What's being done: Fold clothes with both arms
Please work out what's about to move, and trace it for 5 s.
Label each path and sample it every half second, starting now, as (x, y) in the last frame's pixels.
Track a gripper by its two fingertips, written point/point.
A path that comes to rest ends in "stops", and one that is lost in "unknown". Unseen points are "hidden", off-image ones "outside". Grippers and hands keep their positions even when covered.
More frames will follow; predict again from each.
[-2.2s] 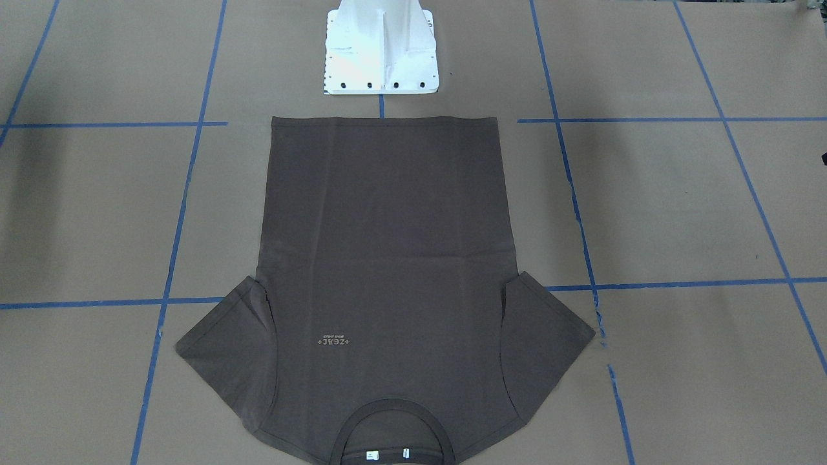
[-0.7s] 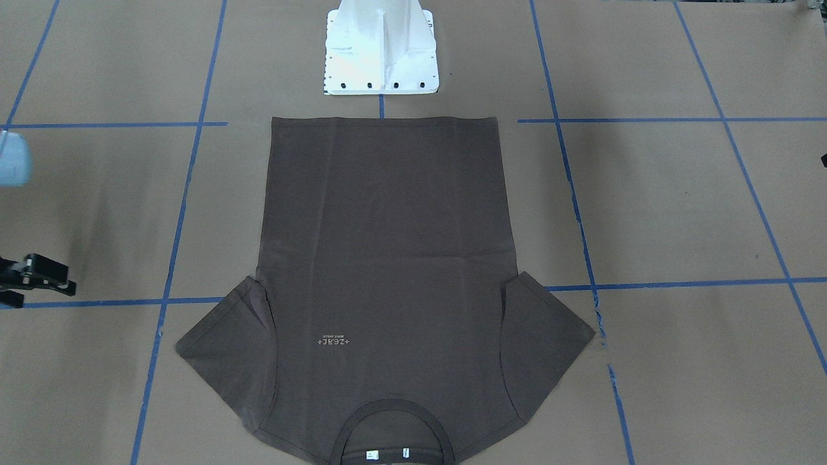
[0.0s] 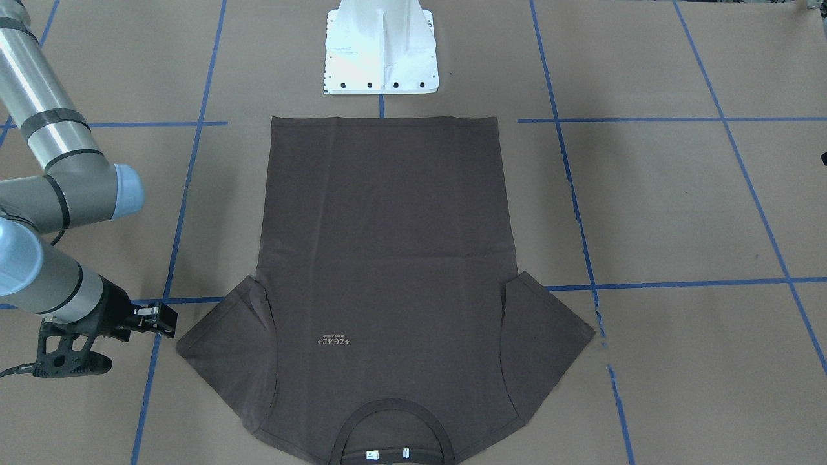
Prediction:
robot's left gripper: outside/(826, 163) outside/(826, 163) outside/(826, 162) outside/(826, 162) outside/(825, 161) outside/(825, 158) outside/(824, 155) (815, 183)/(767, 170) (672, 245)/(628, 240) (619, 307)/(579, 310) (609, 323)/(576, 326)
robot's right gripper: (171, 331)/(130, 335) (201, 342)/(156, 341) (197, 347)/(173, 345) (198, 346)/(189, 345) (253, 339)/(252, 339) (288, 347)/(287, 347) (304, 352)/(299, 352) (314, 332)/(276, 331) (258, 300)/(212, 301) (217, 271)/(172, 273) (211, 268)/(168, 269)

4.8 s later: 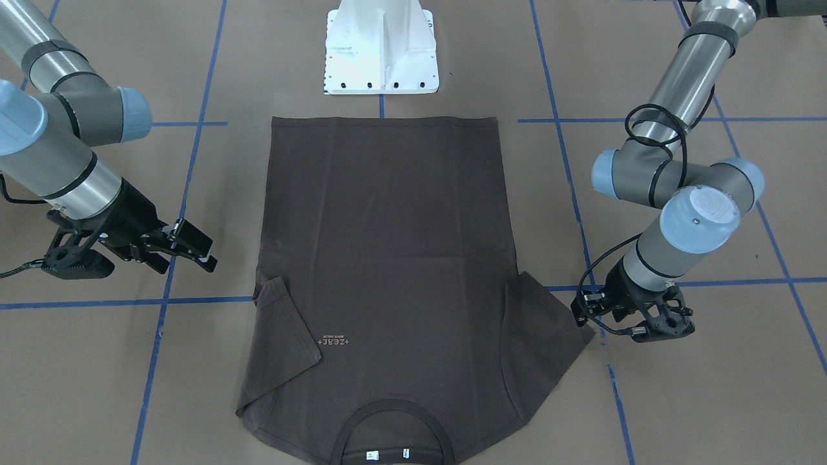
robot's left gripper: (616, 319)/(579, 323) (603, 325)/(573, 328) (598, 331)/(575, 333) (582, 335)/(579, 335) (547, 338)/(546, 339) (483, 327)/(482, 327) (477, 335)/(476, 335) (471, 333)/(467, 334) (489, 259)/(459, 259) (497, 231)/(464, 231) (506, 222)/(467, 222)
robot's right gripper: (213, 268)/(169, 269) (210, 268)/(166, 270) (209, 269)/(165, 270) (208, 269)/(164, 270) (207, 269)/(163, 270) (205, 269)/(162, 270) (204, 270)/(160, 270) (217, 268)/(173, 268) (282, 225)/(242, 219) (300, 157)/(266, 147) (291, 123)/(259, 113)

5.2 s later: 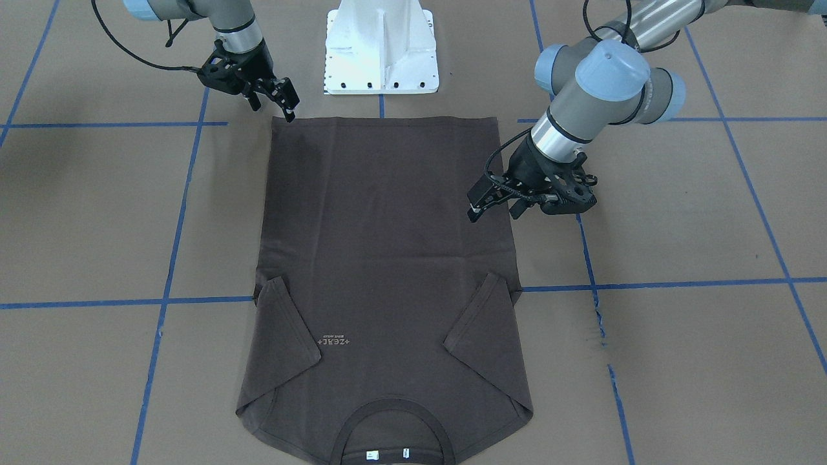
robot's left gripper: (510, 219)/(471, 221) (511, 213)/(472, 215) (509, 213)/(470, 214) (506, 209)/(467, 210) (495, 161)/(460, 163) (501, 140)/(471, 144) (501, 129)/(472, 136) (498, 123)/(472, 129) (493, 123)/(480, 127) (499, 122)/(483, 127) (494, 124)/(488, 125)
robot's right gripper: (291, 121)/(259, 111) (291, 122)/(261, 112) (283, 123)/(269, 118) (278, 119)/(277, 118) stops

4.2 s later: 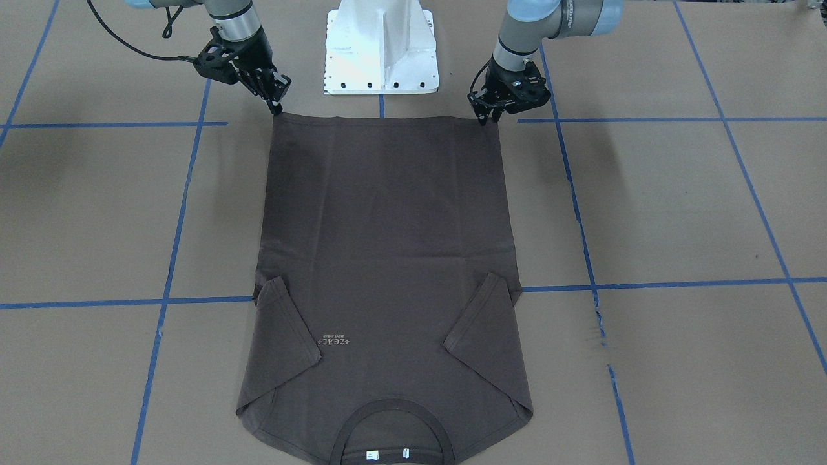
dark brown T-shirt: (386, 298) (386, 298) (386, 297) (386, 297) (386, 296) (386, 296) (386, 296) (386, 295) (385, 291) (368, 261) (368, 277)
robot's left gripper: (495, 123)/(482, 127) (498, 122)/(484, 126) (491, 124)/(491, 124) (488, 116)/(487, 116) (494, 116)/(489, 118) (498, 117)/(482, 122) (499, 120)/(483, 124) (495, 121)/(486, 124) (484, 116)/(484, 116) (474, 93)/(474, 94) (470, 90)/(469, 90)
robot's right gripper: (278, 114)/(277, 113) (278, 114)/(277, 114) (277, 114)/(277, 114) (276, 110)/(276, 110) (275, 108)/(274, 108) (274, 108)/(274, 108) (274, 108)/(273, 108) (274, 109)/(273, 108) (272, 107)/(271, 107) (262, 78)/(261, 78) (254, 86)/(254, 86)

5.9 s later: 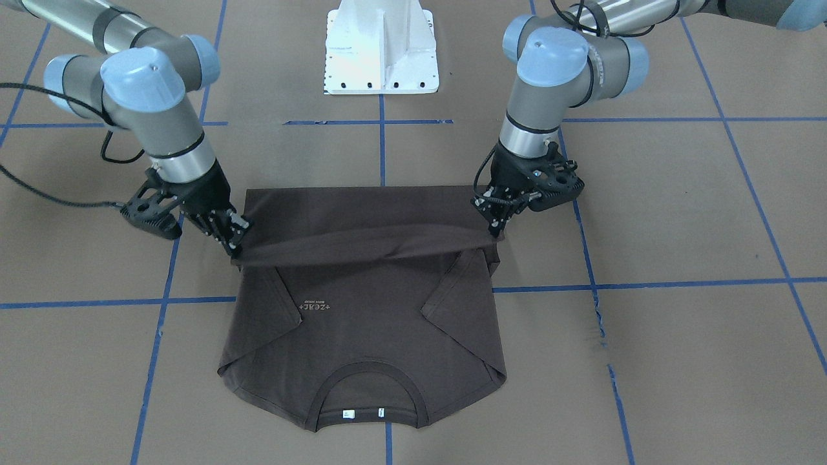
dark brown T-shirt: (367, 305) (366, 311) (366, 317) (365, 321) (365, 321) (364, 322) (364, 322) (364, 322) (364, 322) (348, 285) (317, 216)
robot's left gripper: (495, 233)/(494, 233) (514, 310)/(513, 310) (509, 345)/(508, 345) (511, 359)/(510, 359) (506, 352)/(489, 357) (503, 344)/(483, 348) (506, 346)/(485, 349) (509, 348)/(489, 352) (511, 348)/(490, 352) (511, 348)/(490, 353) (492, 333)/(472, 337)
robot's right gripper: (237, 249)/(237, 249) (206, 331)/(205, 331) (209, 351)/(209, 351) (208, 351)/(207, 351) (225, 351)/(205, 341) (248, 267)/(223, 255) (264, 235)/(239, 222) (268, 231)/(246, 220) (260, 229)/(251, 224) (252, 213)/(252, 212) (245, 127)/(245, 127)

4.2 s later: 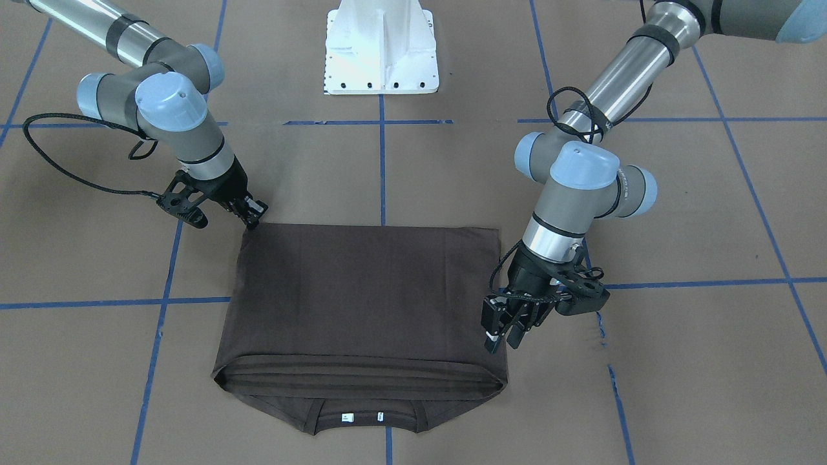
dark brown T-shirt: (364, 322) (334, 253) (303, 185) (295, 169) (295, 168) (295, 168) (295, 168) (318, 195) (341, 221) (364, 248) (376, 264)
robot's left gripper: (511, 348)/(490, 352) (509, 348)/(488, 352) (479, 307)/(460, 310) (469, 254)/(450, 255) (442, 170)/(423, 173) (442, 162)/(424, 167) (438, 168)/(423, 172) (429, 171)/(428, 171) (454, 204)/(453, 204) (470, 321)/(469, 321) (483, 370)/(473, 374)
robot's right gripper: (253, 223)/(253, 223) (246, 190)/(246, 190) (253, 66)/(253, 66) (267, 32)/(248, 30) (261, 79)/(225, 73) (245, 115)/(211, 106) (244, 118)/(210, 109) (244, 119)/(210, 110) (247, 121)/(213, 112) (247, 129)/(214, 120) (280, 162)/(245, 152)

